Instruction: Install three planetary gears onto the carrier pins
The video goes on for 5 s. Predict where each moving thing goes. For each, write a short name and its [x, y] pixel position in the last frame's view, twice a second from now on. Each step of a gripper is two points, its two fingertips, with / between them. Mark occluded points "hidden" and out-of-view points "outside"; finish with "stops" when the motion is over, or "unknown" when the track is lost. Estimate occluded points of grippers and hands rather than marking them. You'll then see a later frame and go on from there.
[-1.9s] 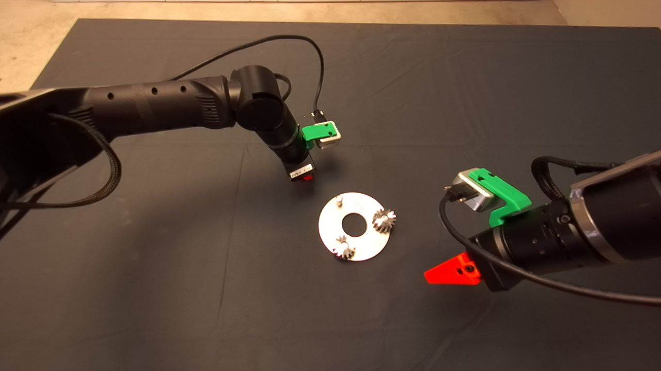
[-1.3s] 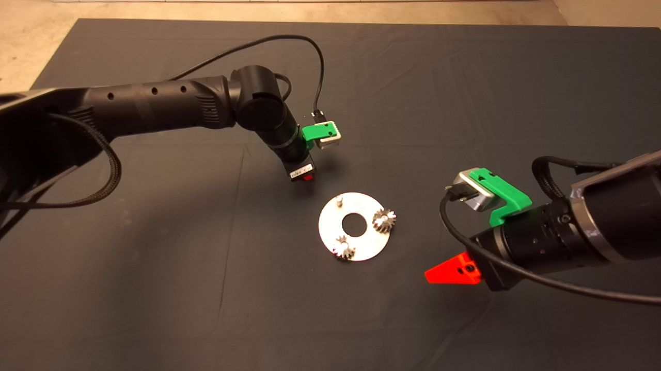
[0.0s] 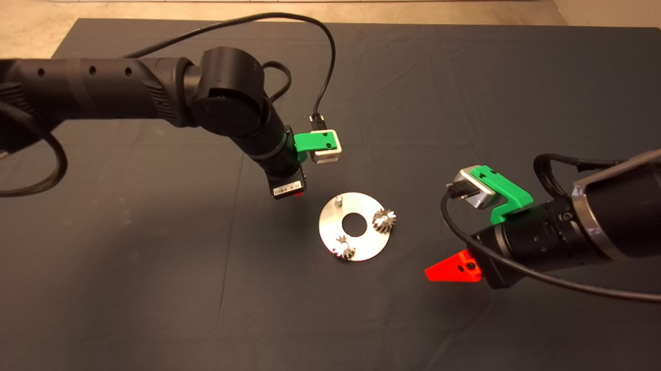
robot's left gripper: [296, 176]/[299, 187] [314, 189]/[318, 202] [330, 190]/[334, 202] [330, 187]/[334, 199] [329, 183]/[333, 194] [333, 186]/[337, 197] [338, 191]/[342, 202] [340, 189]/[345, 200] [343, 191]/[347, 202] stops
robot's right gripper: [431, 272]/[467, 254] [432, 263]/[468, 244] [431, 267]/[467, 248] [429, 309]/[464, 289] [434, 317]/[470, 298] stops

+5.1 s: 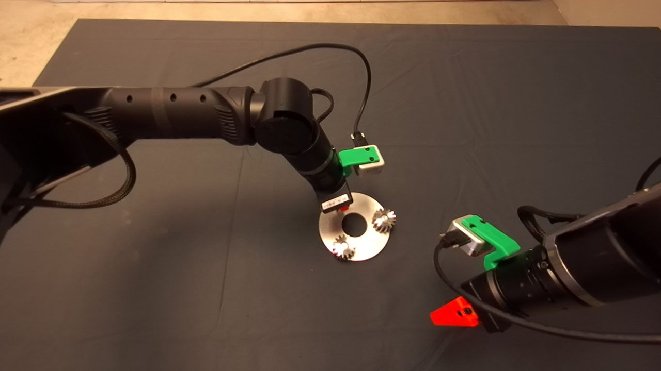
robot's left gripper: [341, 193]/[345, 203] [340, 191]/[344, 202] [342, 193]/[346, 203] [347, 194]/[351, 204] [349, 194]/[353, 205] [353, 197]/[357, 208] [354, 197]/[357, 207] [346, 196]/[350, 206] [338, 192]/[341, 203] [340, 184]/[343, 195] [328, 184]/[331, 195]

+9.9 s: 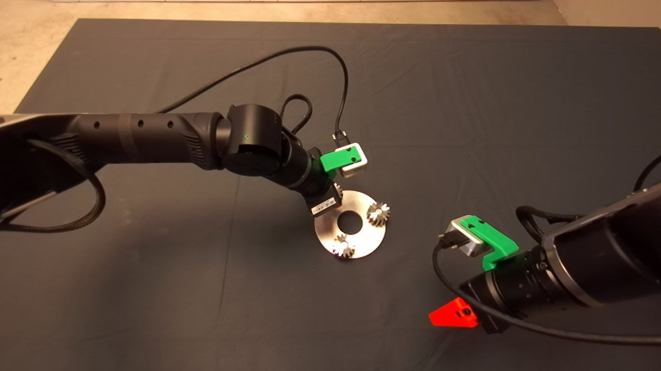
robot's left gripper: [333, 189]/[338, 199] [334, 189]/[339, 199] [336, 190]/[340, 200] [329, 191]/[334, 201] [327, 192]/[332, 202] [329, 193]/[333, 203] [328, 192]/[334, 205] [331, 192]/[339, 208] [326, 194]/[335, 218] [270, 224]/[285, 247] [231, 279]/[255, 302]
robot's right gripper: [435, 319]/[470, 299] [435, 319]/[470, 299] [435, 319]/[470, 299] [435, 319]/[471, 299] [435, 319]/[470, 299] [435, 319]/[470, 299] [435, 319]/[470, 299] [434, 319]/[470, 299] [436, 320]/[471, 298] [448, 310]/[486, 286] [425, 315]/[467, 296]

